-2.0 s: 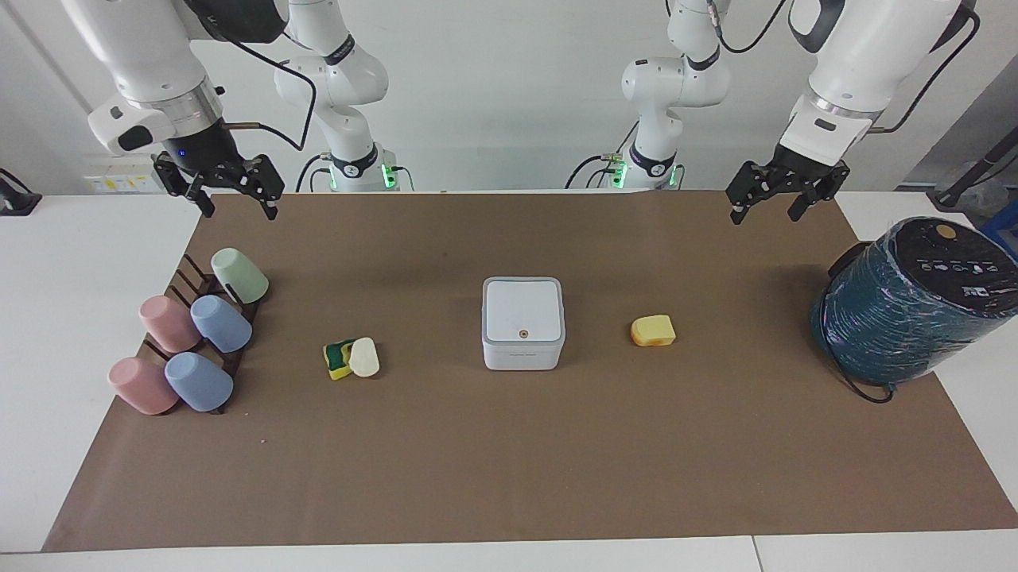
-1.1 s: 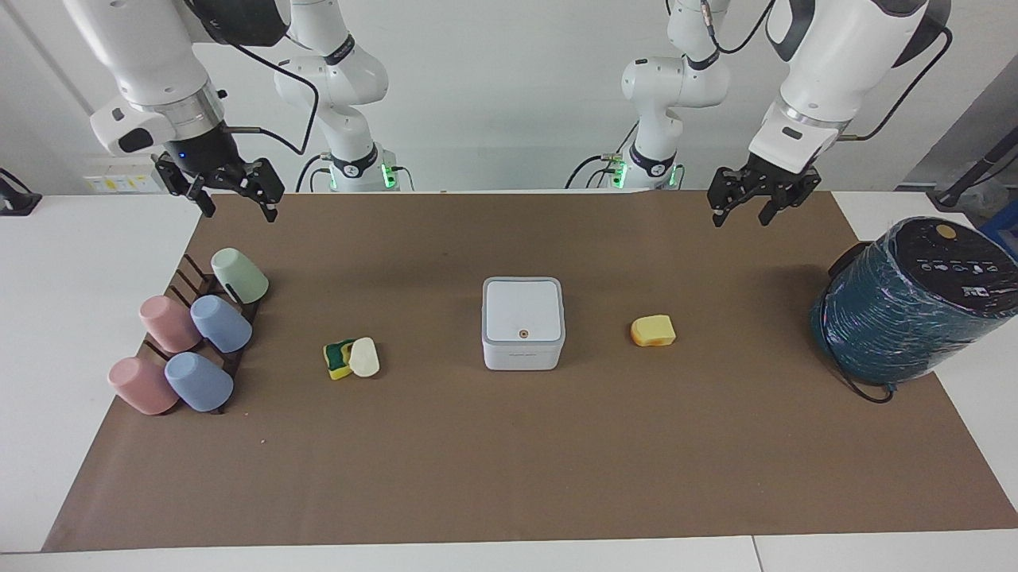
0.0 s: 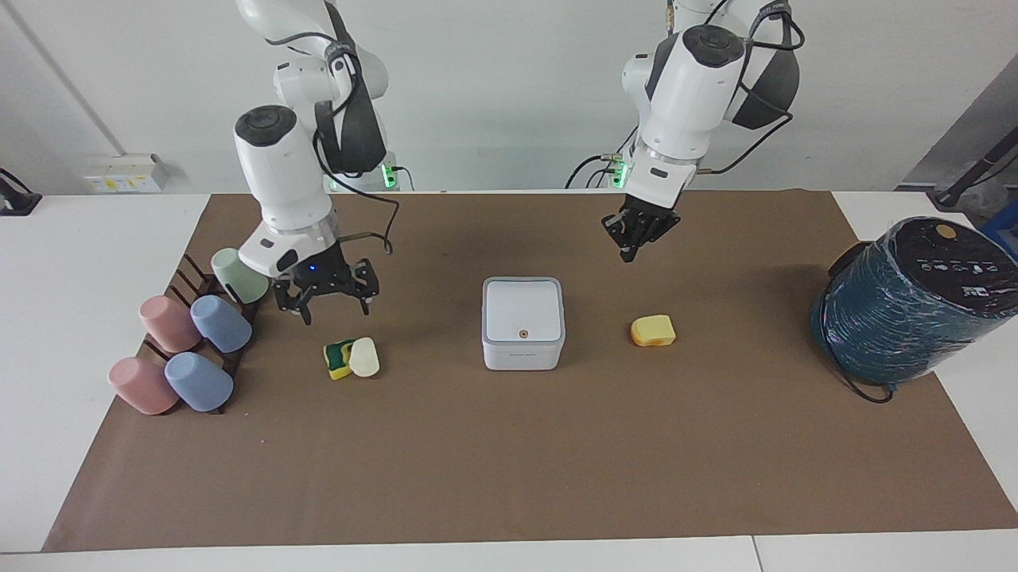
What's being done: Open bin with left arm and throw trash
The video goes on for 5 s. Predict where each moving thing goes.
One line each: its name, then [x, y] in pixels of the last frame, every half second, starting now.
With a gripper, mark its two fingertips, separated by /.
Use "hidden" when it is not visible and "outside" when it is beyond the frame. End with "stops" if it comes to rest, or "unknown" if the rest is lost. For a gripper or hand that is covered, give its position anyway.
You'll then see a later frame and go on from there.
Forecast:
cream oval scrap: [364, 357] [364, 357] [364, 357] [368, 360] [376, 352] [383, 326] [389, 302] [461, 303] [517, 315] [539, 324] [539, 326]
robot's left gripper: [624, 262]/[624, 262] [580, 295]/[581, 294] [557, 304]/[557, 304] [535, 313]/[535, 313] [529, 326]/[529, 326] [533, 318]/[533, 318] [594, 288]/[594, 288] [707, 256]/[708, 255] [777, 236]/[781, 235] [814, 215]/[827, 214] [802, 212]/[843, 208]
robot's right gripper: [312, 325]/[365, 316] [349, 367]/[395, 353] [352, 363]/[394, 349] [368, 363]/[378, 360] [377, 362]/[381, 362] [390, 326]/[393, 326] [402, 294]/[405, 294] [482, 310]/[484, 310] [517, 314]/[528, 316] [502, 308]/[537, 315] [429, 326]/[473, 331]

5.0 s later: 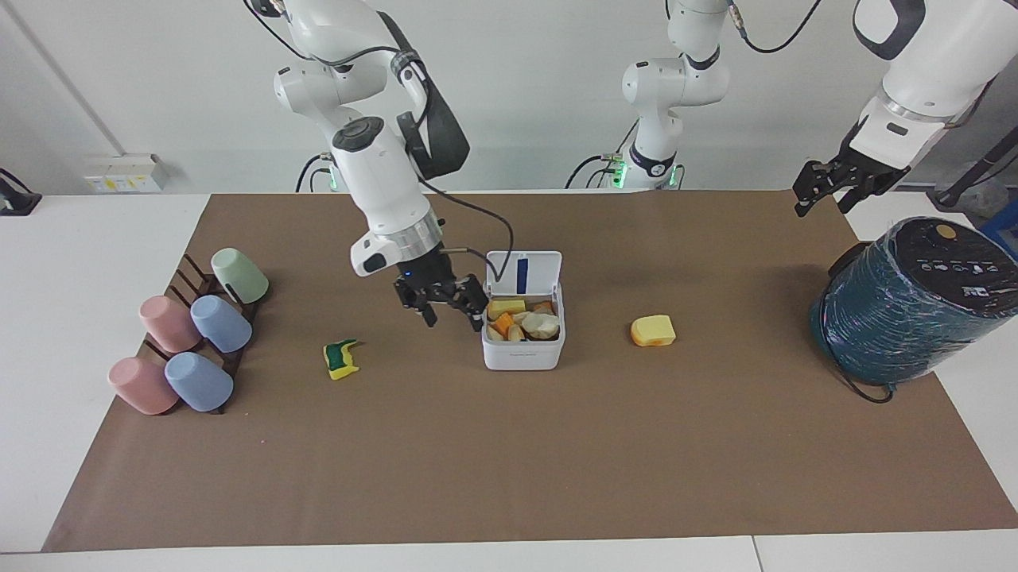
robot's left gripper: [803, 212]/[843, 208] [774, 211]/[830, 210] [768, 207]/[825, 207] [768, 207]/[824, 207] [769, 207]/[825, 207] [769, 207]/[825, 207] [769, 207]/[825, 207] [769, 207]/[825, 207] [769, 207]/[825, 207] [752, 199]/[808, 200] [743, 204]/[800, 206]
robot's right gripper: [435, 325]/[478, 329] [320, 353]/[370, 346] [308, 354]/[355, 343] [316, 358]/[361, 348] [318, 358]/[362, 348] [318, 360]/[362, 350] [319, 362]/[362, 352] [336, 362]/[349, 359] stops

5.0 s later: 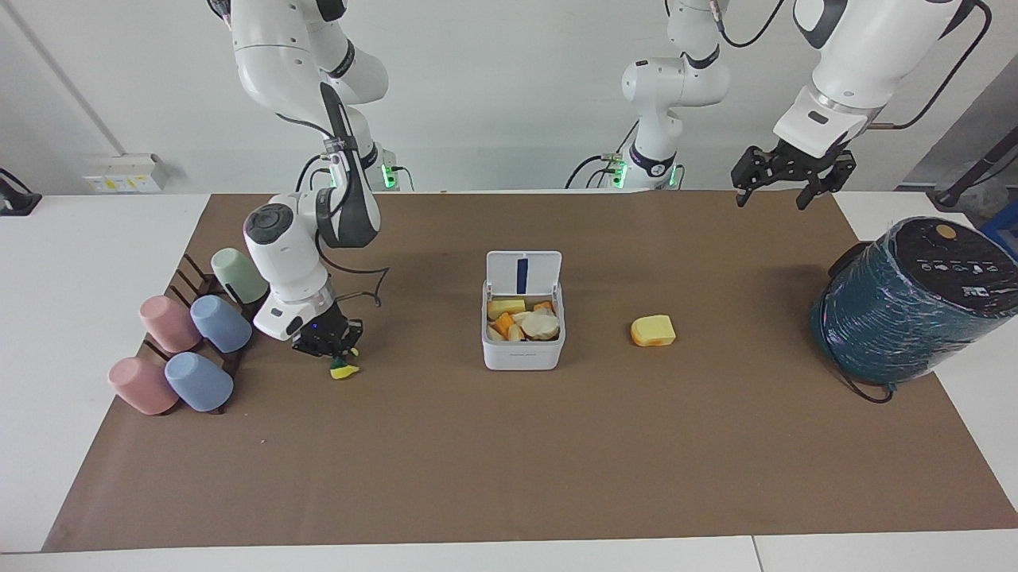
yellow and green sponge: [344, 361] [344, 361] [342, 349] [366, 336] [382, 325] [387, 321] [387, 321] [398, 317] [413, 313] [477, 302] [511, 315]
yellow bread piece: [652, 331] [652, 331] [652, 331] [652, 331] [653, 331] [654, 333] [654, 335] [668, 332] [683, 325] [687, 318] [681, 316]
robot's left gripper: [743, 202]/[799, 204] [713, 247]/[766, 248] [647, 301]/[693, 300] [641, 317]/[684, 316] [633, 336]/[675, 334] [635, 340]/[670, 339] [648, 342]/[656, 342] [669, 340]/[675, 340] [688, 332]/[695, 332] [690, 323]/[696, 322] [686, 323]/[692, 322]
robot's right gripper: [340, 363]/[342, 362] [340, 360]/[342, 360] [345, 345]/[347, 345] [365, 338]/[367, 338] [387, 322]/[389, 322] [387, 320]/[389, 320] [387, 320]/[389, 320] [398, 318]/[399, 318] [417, 312]/[419, 312] [473, 303]/[475, 304] [512, 307]/[531, 311]

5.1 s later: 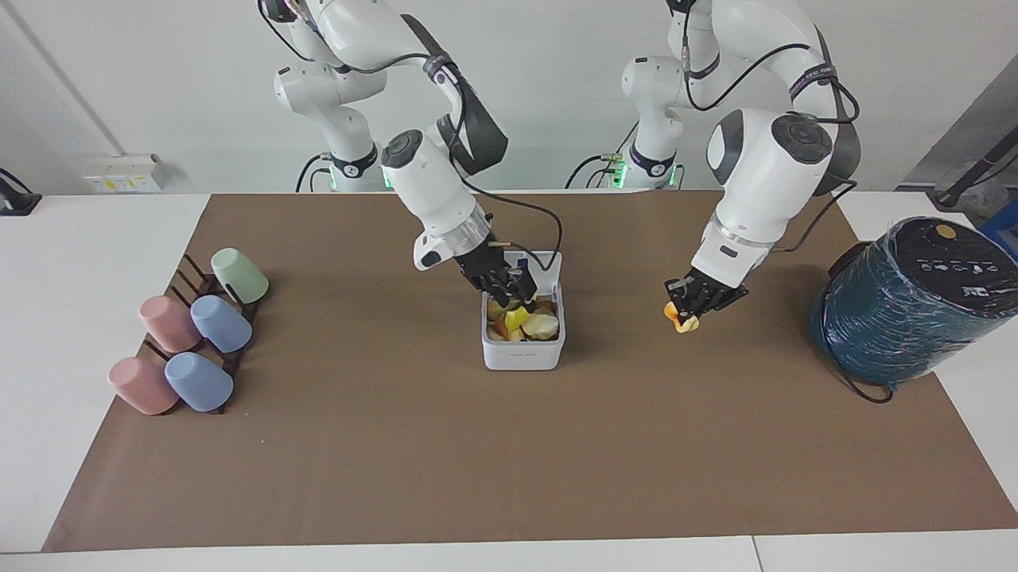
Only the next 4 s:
yellow bread piece: [681, 316] [658, 316] [593, 308] [538, 304] stops
robot's left gripper: [685, 322]/[691, 322] [635, 320]/[641, 319] [562, 310]/[567, 309] [526, 314]/[531, 314] [517, 316]/[536, 313] [510, 314]/[553, 308] [508, 313]/[550, 305] [594, 307]/[639, 295] [715, 278]/[764, 271]
robot's right gripper: [510, 307]/[531, 311] [412, 295]/[453, 301] [328, 279]/[378, 284] [261, 245]/[316, 248] [218, 233]/[274, 237] [201, 222]/[258, 226] stops

